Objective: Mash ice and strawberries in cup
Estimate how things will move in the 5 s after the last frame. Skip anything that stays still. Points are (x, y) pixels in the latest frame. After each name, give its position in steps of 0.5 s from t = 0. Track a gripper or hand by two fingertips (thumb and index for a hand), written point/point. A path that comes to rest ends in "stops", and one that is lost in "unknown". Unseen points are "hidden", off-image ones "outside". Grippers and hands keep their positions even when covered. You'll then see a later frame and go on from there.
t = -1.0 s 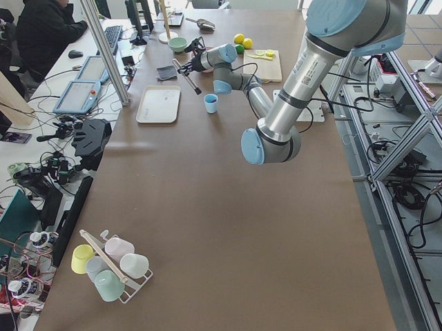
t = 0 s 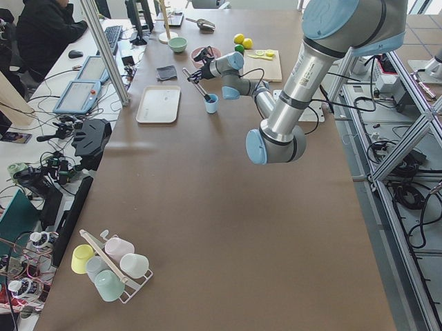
steel muddler with black tip: (197, 85) (190, 79) (184, 78) (175, 121) (171, 163) (184, 195) (194, 218) (196, 216) (197, 213) stops
human hand on the left: outside outside outside outside outside outside outside outside (76, 20)/(81, 21) (68, 28)/(73, 28) (57, 39)/(61, 39)
robot's left gripper: (188, 80)/(190, 77) (192, 81)/(195, 78) (174, 71)/(177, 68) (150, 115)/(152, 110) (168, 186)/(169, 180) (180, 221)/(181, 215) (183, 219)/(184, 213) (172, 212)/(177, 194) (153, 189)/(158, 167) (160, 206)/(166, 184) (158, 205)/(165, 184)
robot's right gripper: (217, 7)/(212, 2) (217, 8)/(212, 2) (217, 7)/(212, 2) (214, 3)/outside outside outside outside (213, 1)/outside (214, 2)/outside (215, 2)/outside outside

